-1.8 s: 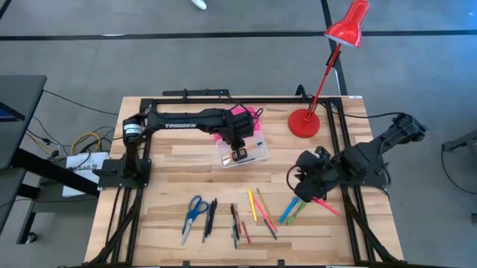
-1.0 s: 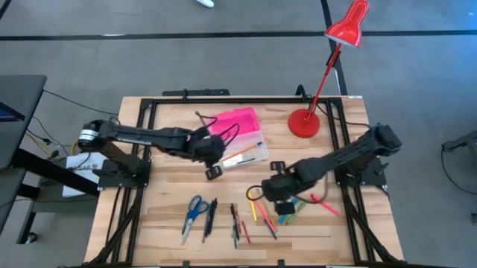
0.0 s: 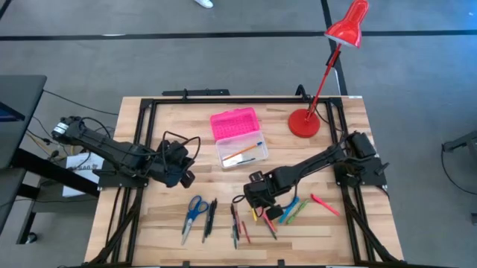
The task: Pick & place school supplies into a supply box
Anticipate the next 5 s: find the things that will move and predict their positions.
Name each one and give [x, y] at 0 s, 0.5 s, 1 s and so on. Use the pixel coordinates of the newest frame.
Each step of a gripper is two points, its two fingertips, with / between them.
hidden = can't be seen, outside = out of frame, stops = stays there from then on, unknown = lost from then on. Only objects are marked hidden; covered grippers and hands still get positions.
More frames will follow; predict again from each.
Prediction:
tan wooden pencil: [267, 210] [267, 210] [267, 210] [266, 210] [266, 209] [266, 209] [266, 209] [270, 198] [273, 190] [271, 187] [269, 185]
robot's right gripper: [260, 203]/[258, 199] [258, 197]/[257, 193] [259, 198]/[257, 194] [263, 188]/[263, 184] [262, 199]/[260, 195] [259, 198]/[261, 195] [261, 202]/[263, 198] [266, 192]/[268, 190] [265, 181]/[265, 181] [261, 180]/[261, 180] [260, 178]/[262, 177]

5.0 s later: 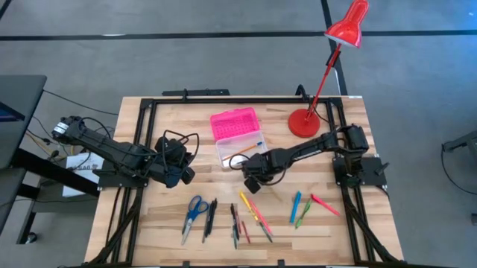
robot's right gripper: [260, 178]/[262, 177] [259, 178]/[262, 174] [275, 182]/[274, 178] [277, 195]/[277, 192] [266, 191]/[266, 189] [276, 197]/[275, 194] [273, 203]/[272, 200] [256, 189]/[256, 186] [247, 179]/[246, 177] [248, 180]/[248, 177] [250, 181]/[251, 178]

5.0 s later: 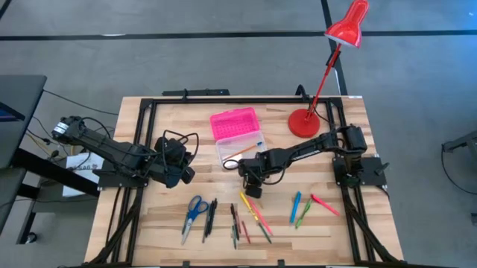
robot's right gripper: [250, 181]/[251, 178] [254, 181]/[257, 175] [259, 179]/[262, 177] [259, 180]/[263, 176] [258, 179]/[264, 177] [260, 178]/[266, 178] [263, 180]/[268, 183] [261, 179]/[265, 183] [260, 178]/[264, 181] [254, 183]/[259, 181] [262, 195]/[261, 190]

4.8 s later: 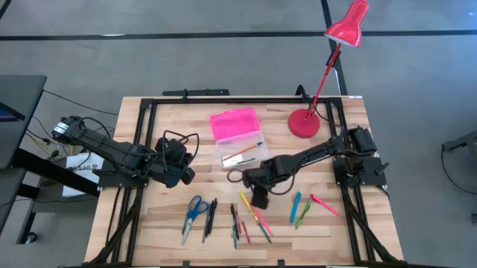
robot's right gripper: [256, 193]/[257, 188] [261, 191]/[259, 187] [263, 187]/[259, 183] [263, 185]/[260, 182] [265, 184]/[265, 183] [265, 185]/[265, 185] [265, 185]/[265, 185] [266, 184]/[266, 184] [258, 174]/[258, 174] [247, 146]/[247, 146] [242, 147]/[242, 147]

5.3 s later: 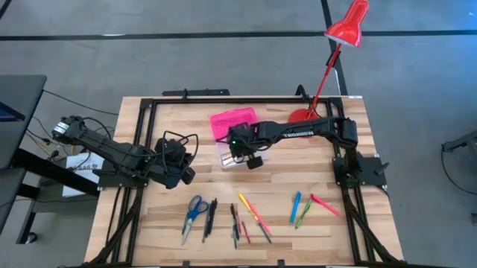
robot's left gripper: [192, 155]/[194, 156] [192, 155]/[194, 156] [192, 154]/[194, 156] [192, 154]/[194, 156] [194, 150]/[196, 152] [196, 150]/[197, 152] [198, 151]/[200, 153] [201, 158]/[203, 160] [202, 153]/[203, 155] [201, 149]/[203, 151] [201, 149]/[203, 151]
robot's right gripper: [242, 149]/[242, 149] [241, 145]/[241, 145] [243, 144]/[242, 141] [236, 149]/[236, 145] [242, 140]/[242, 136] stops

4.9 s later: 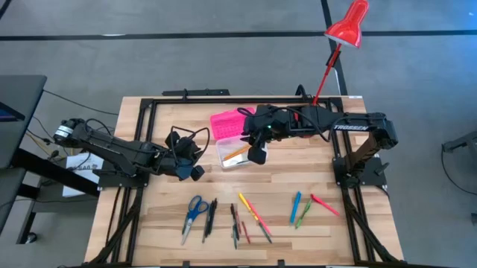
robot's left gripper: [201, 149]/[203, 151] [201, 149]/[203, 151] [202, 168]/[203, 170] [199, 185]/[200, 187] [198, 196]/[199, 198] [207, 186]/[208, 188] [213, 186]/[214, 188] [201, 195]/[202, 197] [198, 202]/[199, 204] stops
robot's right gripper: [241, 139]/[242, 135] [241, 141]/[242, 137] [252, 152]/[252, 148] [254, 160]/[254, 156] [270, 164]/[271, 160] [262, 167]/[262, 163] [283, 144]/[283, 144] [293, 169]/[293, 168] [286, 171]/[286, 171] stops

